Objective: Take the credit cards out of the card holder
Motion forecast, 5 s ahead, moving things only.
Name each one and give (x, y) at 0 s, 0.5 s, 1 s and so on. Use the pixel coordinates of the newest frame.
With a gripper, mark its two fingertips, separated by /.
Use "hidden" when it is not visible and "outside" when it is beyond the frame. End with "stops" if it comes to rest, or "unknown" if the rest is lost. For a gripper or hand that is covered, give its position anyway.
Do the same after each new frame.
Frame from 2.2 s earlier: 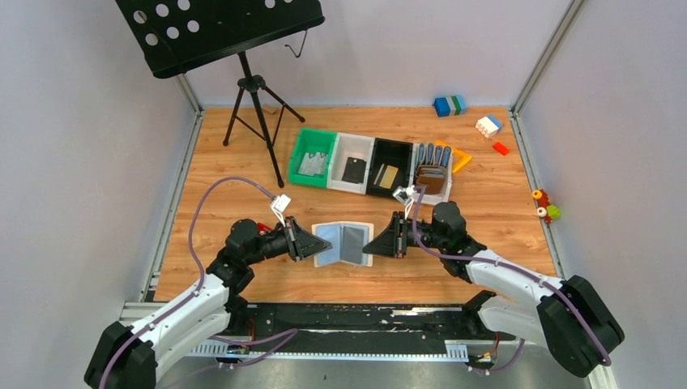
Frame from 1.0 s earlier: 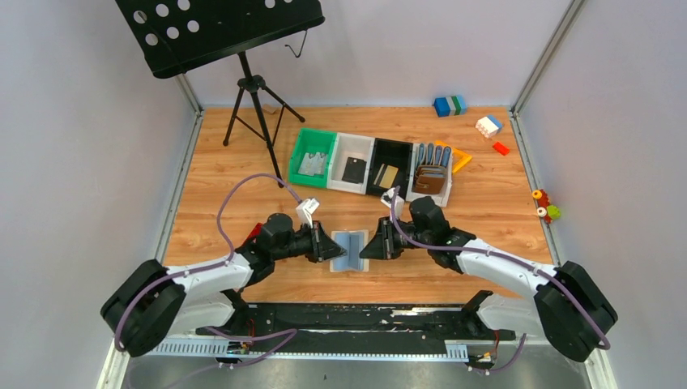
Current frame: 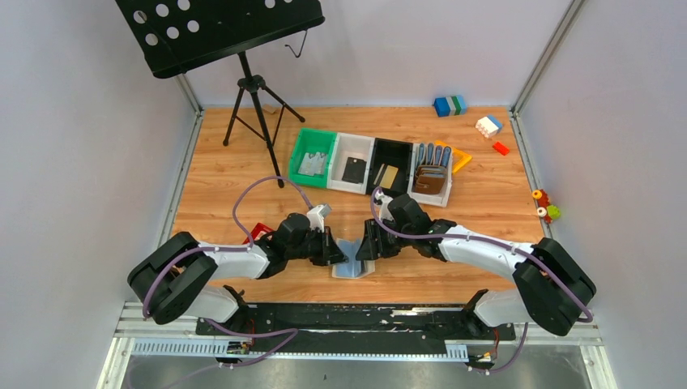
robot's right gripper: (357, 258)/(366, 256) (354, 259)/(366, 256) (358, 258)/(360, 257) (351, 263)/(369, 258) (353, 264)/(363, 261) (364, 263)/(367, 263) (365, 264)/(367, 263) (363, 263)/(366, 263) (379, 262)/(391, 259) (371, 251)/(376, 249) (353, 260)/(357, 259)

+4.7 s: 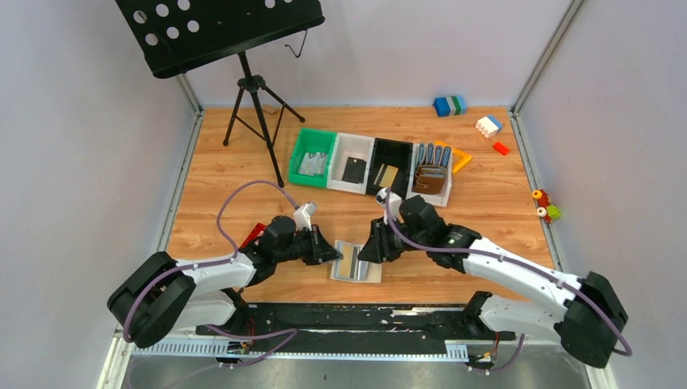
beige card holder: (356, 262) (360, 261) (364, 260) (368, 257) (372, 254) (374, 255) (374, 259) (370, 257) (368, 257) stops
gold credit card: (348, 261) (351, 260) (355, 258) (358, 255) (362, 251) hidden hidden hidden hidden hidden hidden
robot's left gripper: (342, 255)/(342, 255) (342, 256)/(342, 256) (346, 255)/(346, 255) (352, 249)/(352, 248) (355, 244)/(355, 244) (356, 243)/(356, 243) (356, 250)/(358, 249) (353, 255)/(356, 254) (336, 245)/(352, 247) (346, 259)/(356, 260) (353, 262)/(353, 262)
robot's right gripper: (359, 257)/(363, 255) (361, 258)/(364, 257) (367, 261)/(371, 260) (367, 254)/(370, 254) (370, 251)/(371, 251) (369, 250)/(370, 251) (369, 250)/(369, 250) (374, 255)/(374, 255) (392, 259)/(401, 260) (391, 268)/(396, 270) (382, 263)/(384, 263)

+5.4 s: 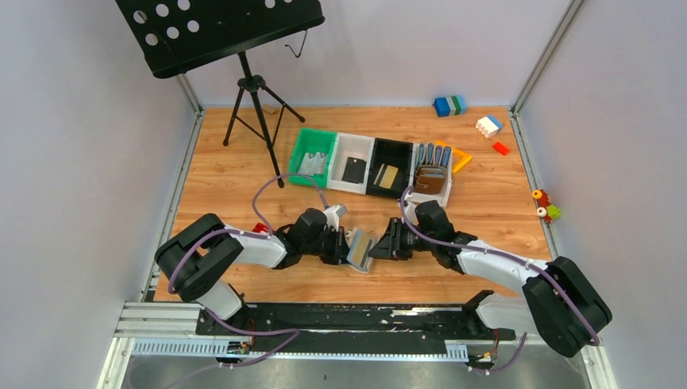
robot's left gripper: (357, 262)/(357, 262) (355, 264)/(355, 264) (355, 263)/(355, 263) (354, 264)/(354, 264) (346, 266)/(354, 267) (346, 258)/(358, 259) (351, 260)/(357, 259) (352, 259)/(358, 259) (354, 257)/(357, 256) (356, 256)/(356, 256) (353, 247)/(353, 247)
robot's right gripper: (369, 254)/(372, 254) (369, 258)/(384, 260) (370, 257)/(381, 259) (378, 258)/(381, 258) (379, 259)/(379, 259) (378, 259)/(378, 259) (377, 258)/(377, 258) (378, 259)/(378, 259) (379, 261)/(379, 261) (382, 264)/(387, 264) (384, 243)/(393, 242)

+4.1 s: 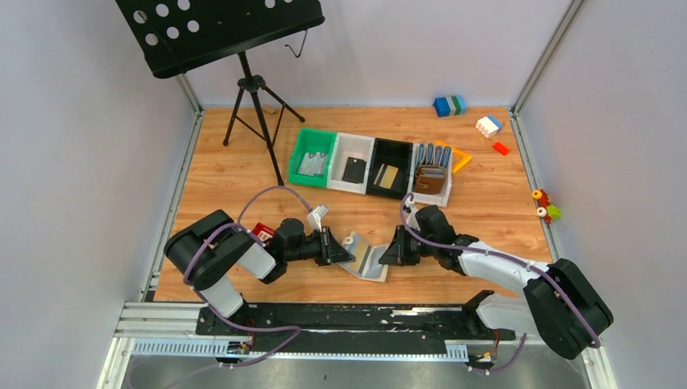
beige card holder: (364, 258) (363, 253) (363, 248) (363, 243) (366, 237) (369, 231) (370, 229) (369, 231) stops
gold credit card: (360, 255) (358, 250) (357, 245) (357, 240) (359, 234) (362, 228) (362, 225) (361, 228) stops
robot's left gripper: (354, 258)/(355, 258) (356, 255)/(356, 254) (351, 246)/(351, 246) (350, 243)/(350, 243) (353, 235)/(353, 235) (356, 231)/(356, 231) (356, 233)/(356, 232) (355, 233)/(355, 232) (356, 236)/(356, 236) stops
robot's right gripper: (380, 262)/(380, 262) (385, 263)/(391, 263) (378, 244)/(387, 242) (367, 243)/(371, 242) (367, 240)/(369, 240) stops

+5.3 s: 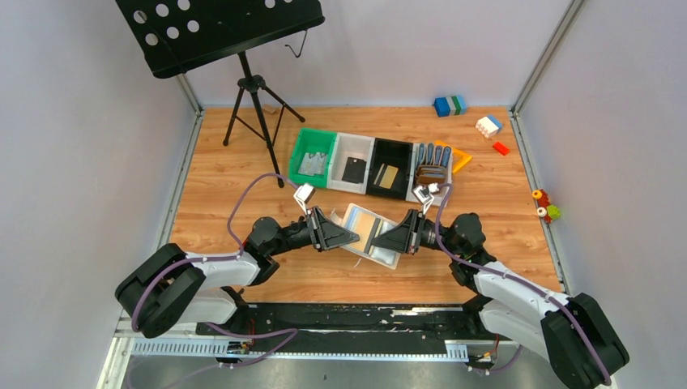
beige card holder: (370, 236) (370, 237) (370, 237) (369, 236) (367, 233) (363, 229) (362, 231) (346, 239) (333, 245) (328, 247) (328, 248)
gold credit card: (365, 232) (366, 233) (366, 233) (368, 235) (370, 235) (370, 233) (376, 232) (385, 194) (389, 167) (386, 168) (382, 174)
robot's left gripper: (359, 236)/(358, 235) (358, 235)/(357, 234) (356, 235)/(356, 235) (354, 234)/(353, 234) (352, 233)/(352, 232) (352, 231)/(351, 231) (348, 230)/(348, 230) (332, 234)/(333, 233) (319, 241)/(320, 241) stops
robot's right gripper: (372, 241)/(372, 241) (373, 243)/(373, 243) (373, 243)/(373, 243) (373, 244)/(373, 244) (377, 246)/(377, 245) (375, 242)/(375, 242) (379, 238)/(379, 238) (389, 199)/(389, 199) (392, 163)/(392, 163) (389, 168)/(389, 168) (390, 162)/(400, 163)

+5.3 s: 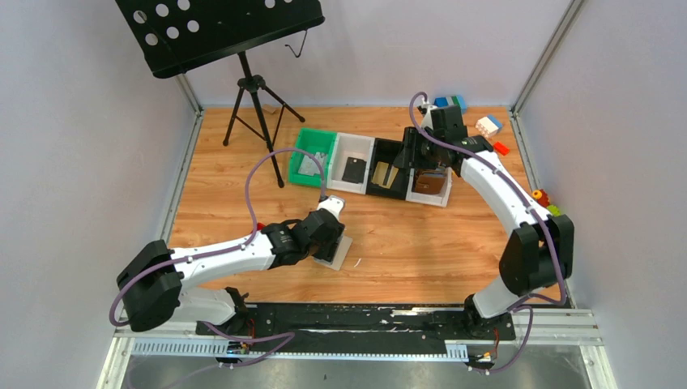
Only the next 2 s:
robot's left gripper: (320, 241)/(336, 248) (337, 253)/(351, 260) (326, 236)/(352, 249) (271, 190)/(304, 195) (228, 199)/(259, 195)
robot's right gripper: (397, 163)/(408, 164) (405, 190)/(416, 190) (418, 201)/(436, 200) (441, 184)/(472, 185) (451, 195)/(482, 197)

